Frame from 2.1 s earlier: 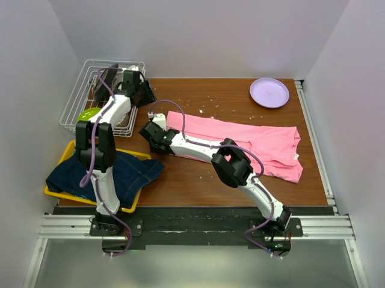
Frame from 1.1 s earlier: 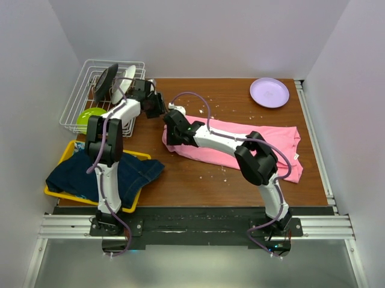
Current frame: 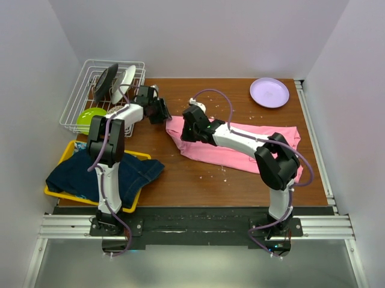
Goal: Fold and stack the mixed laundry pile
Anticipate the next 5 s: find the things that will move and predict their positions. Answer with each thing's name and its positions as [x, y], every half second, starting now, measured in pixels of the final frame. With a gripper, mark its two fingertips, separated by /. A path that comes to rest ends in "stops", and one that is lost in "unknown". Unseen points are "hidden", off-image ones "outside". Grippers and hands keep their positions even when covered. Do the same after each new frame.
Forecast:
pink shirt: [237, 146] [238, 146] [235, 145] [227, 143] [233, 145] [236, 146] [240, 147] [243, 148] stops
robot's left gripper: [163, 122]/[171, 119] [166, 123]/[173, 119] [168, 121]/[168, 121] [160, 116]/[160, 116] [181, 109]/[181, 109] [226, 122]/[226, 122] [234, 121]/[234, 121] [236, 129]/[241, 130] [221, 115]/[230, 115] [196, 116]/[205, 115] [195, 118]/[203, 117]
robot's right gripper: [183, 137]/[183, 137] [185, 136]/[185, 136] [182, 137]/[182, 137] [157, 144]/[157, 144] [185, 138]/[185, 138] [218, 153]/[218, 153] [231, 154]/[231, 154] [233, 164]/[242, 167] [236, 143]/[244, 147] [235, 147]/[238, 148] [240, 144]/[240, 144]

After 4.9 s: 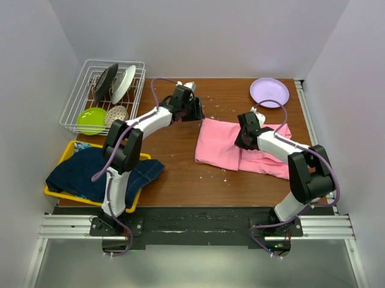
pink shirt: [244, 147] [244, 147] [244, 147] [244, 147] [244, 147] [244, 147] [244, 147] [242, 147] [225, 142] stops
robot's left gripper: [195, 118]/[204, 117] [195, 120]/[203, 119] [195, 120]/[203, 119] [196, 120]/[204, 120] [196, 120]/[203, 120] [195, 119]/[203, 118] [199, 120]/[204, 120] [204, 121]/[204, 121] [176, 131]/[176, 131] stops
robot's right gripper: [240, 145]/[240, 145] [239, 141]/[244, 144] [244, 127]/[251, 130] [242, 123]/[248, 127] [243, 129]/[243, 129] [247, 126]/[247, 126] [247, 121]/[249, 123] [223, 130]/[226, 130] [198, 147]/[200, 146] [184, 166]/[184, 166] [183, 169]/[185, 168]

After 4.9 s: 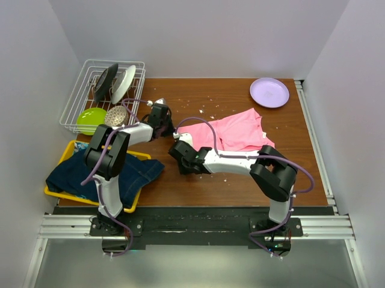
pink shirt: [225, 142] [225, 142] [225, 142] [223, 142] [213, 143] [215, 141] [220, 142] [225, 145] stops
robot's left gripper: [175, 131]/[175, 131] [175, 131]/[175, 131] [175, 131]/[175, 131] [175, 130]/[175, 130] [163, 118]/[163, 118] [196, 96]/[196, 96] [237, 110]/[237, 110] [248, 117]/[249, 117] [240, 110]/[250, 111] [202, 104]/[210, 104] [207, 122]/[214, 122]
robot's right gripper: [183, 169]/[184, 169] [180, 163]/[183, 162] [180, 172]/[185, 170] [183, 171]/[183, 171] [164, 159]/[164, 159] [199, 145]/[199, 145] [233, 155]/[233, 155] [240, 164]/[243, 165] [237, 150]/[246, 153] [235, 148]/[242, 152] [235, 158]/[241, 162]

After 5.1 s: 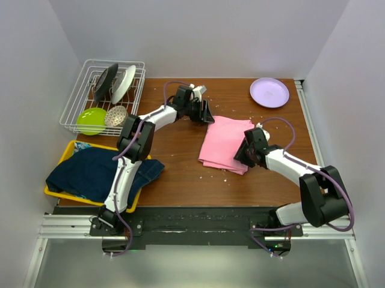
pink shirt: [227, 144] [224, 144] [203, 142] [201, 145] [204, 143] [211, 138] [229, 134] [255, 128] [265, 123] [274, 126] [277, 126]
robot's left gripper: [208, 121]/[214, 121] [203, 125]/[203, 125] [169, 148]/[173, 145] [160, 146]/[169, 140] [158, 144]/[168, 139] [160, 140]/[171, 138] [160, 141]/[171, 140] [159, 140]/[169, 140] stops
robot's right gripper: [235, 158]/[241, 161] [230, 146]/[240, 151] [224, 134]/[239, 140] [224, 150]/[234, 158] [218, 153]/[222, 156] [235, 133]/[235, 133] [252, 130]/[252, 130] [278, 122]/[278, 122] [289, 113]/[289, 113] [297, 122]/[297, 122] [299, 120]/[301, 119]

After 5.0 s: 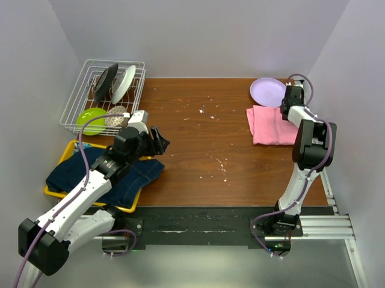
dark blue denim skirt: [103, 175] [103, 175] [103, 175] [103, 175] [105, 167] [134, 133] [175, 89] [192, 111] [189, 119] stops
robot's left gripper: [158, 142]/[168, 142] [159, 143]/[170, 143] [145, 147]/[158, 142] [130, 165]/[142, 158] [128, 148]/[128, 148] [121, 93]/[121, 93] [180, 51]/[180, 51] [153, 79]/[164, 73] [154, 115]/[164, 110] [184, 114]/[195, 112] [184, 115]/[193, 115]
robot's right gripper: [300, 120]/[301, 120] [299, 117]/[316, 119] [230, 110]/[250, 115] [203, 137]/[222, 138] [200, 136]/[219, 137] [199, 130]/[217, 131] [220, 111]/[238, 117] [222, 106]/[240, 113] [206, 131]/[223, 135] [206, 129]/[213, 132] [209, 123]/[210, 124]

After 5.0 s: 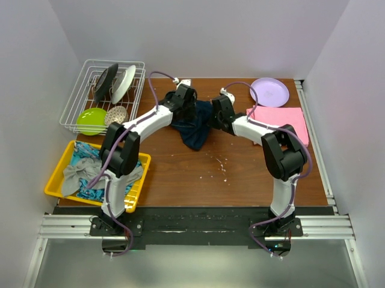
dark blue denim skirt: [191, 118] [192, 116] [192, 116] [194, 115] [204, 109] [210, 123] [211, 127] [207, 127] [201, 127] [196, 127] [190, 126]
robot's left gripper: [185, 115]/[193, 115] [184, 123]/[193, 123] [192, 117]/[200, 117] [194, 121]/[197, 121] [194, 119]/[194, 119] [172, 129]/[184, 131] [161, 126]/[171, 125] [162, 136]/[163, 136] [149, 143]/[149, 143] [144, 134]/[144, 134] [138, 121]/[149, 118]
robot's right gripper: [209, 122]/[210, 123] [211, 118]/[213, 118] [212, 118]/[213, 118] [213, 118]/[214, 118] [224, 91]/[225, 91] [226, 94]/[240, 95] [217, 133]/[231, 134] [218, 158]/[232, 160] [205, 169]/[217, 172] [193, 172]/[194, 172] [207, 145]/[220, 148]

